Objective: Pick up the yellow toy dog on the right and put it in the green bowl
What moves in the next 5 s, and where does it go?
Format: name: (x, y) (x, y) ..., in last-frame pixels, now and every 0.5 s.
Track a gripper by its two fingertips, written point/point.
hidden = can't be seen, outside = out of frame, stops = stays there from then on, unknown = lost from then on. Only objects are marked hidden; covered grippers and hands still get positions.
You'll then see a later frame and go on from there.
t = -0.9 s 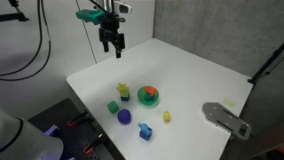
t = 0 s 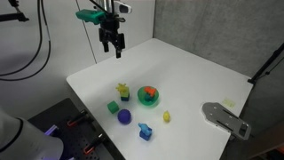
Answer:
gripper: (118, 58)/(107, 53) (118, 58)/(108, 52) (128, 57)/(117, 52) (143, 69)/(135, 61) (158, 84)/(151, 74) (162, 97)/(158, 87) (164, 100)/(160, 90) (169, 111)/(165, 100) (171, 117)/(167, 107) (170, 120)/(166, 109) (168, 119)/(165, 111)

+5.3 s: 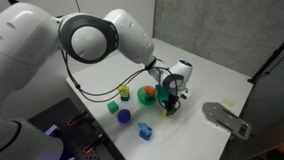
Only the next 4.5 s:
yellow toy dog: (165, 113) (164, 102) (158, 94) (150, 91) (146, 92) (147, 99) stops
gripper: (167, 116)/(166, 111) (166, 104)/(164, 100) (161, 96)/(159, 92) (152, 93)/(150, 89) (148, 92)/(145, 89) (151, 92)/(145, 84) (148, 86)/(141, 77) (141, 81)/(132, 73) (131, 71)/(120, 61) (125, 62)/(113, 53)

